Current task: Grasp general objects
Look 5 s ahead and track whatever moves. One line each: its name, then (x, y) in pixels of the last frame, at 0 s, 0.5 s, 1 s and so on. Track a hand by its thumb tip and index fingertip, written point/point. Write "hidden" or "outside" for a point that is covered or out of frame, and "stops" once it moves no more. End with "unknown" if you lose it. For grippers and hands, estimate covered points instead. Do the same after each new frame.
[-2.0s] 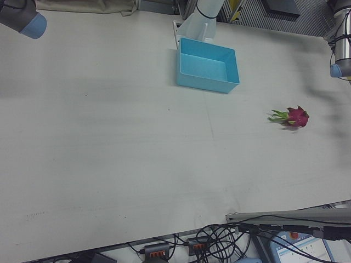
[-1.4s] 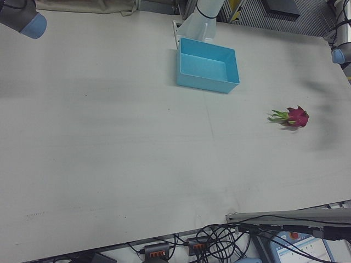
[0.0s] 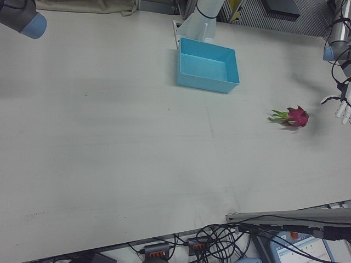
pink dragon fruit: (294, 117) (294, 117) (294, 117) (294, 117) (293, 117) (293, 118) (293, 118) (292, 118) (292, 115) (293, 111) (293, 106)
white five-fingered robot hand: (321, 103)/(336, 116) (314, 106)/(323, 123) (306, 109)/(311, 129) (302, 108)/(305, 130) (300, 106)/(302, 130) (297, 104)/(298, 130) (297, 105)/(297, 130) (299, 108)/(297, 130) (297, 105)/(298, 127) (295, 101)/(299, 123) (293, 96)/(299, 119)

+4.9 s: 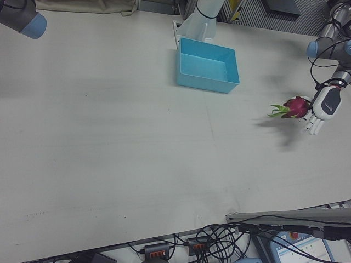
pink dragon fruit: (293, 108) (294, 99) (294, 91) (293, 81) (293, 69) (292, 58) (279, 46) (264, 36) (250, 37) (239, 37) (227, 40)
white five-fingered robot hand: (293, 98)/(299, 121) (294, 88)/(298, 113) (296, 79)/(294, 105) (299, 70)/(291, 95) (302, 61)/(290, 84) (306, 52)/(289, 73) (293, 44)/(273, 61) (278, 36)/(257, 50) (264, 36)/(243, 51) (254, 30)/(230, 50) (253, 22)/(223, 50)

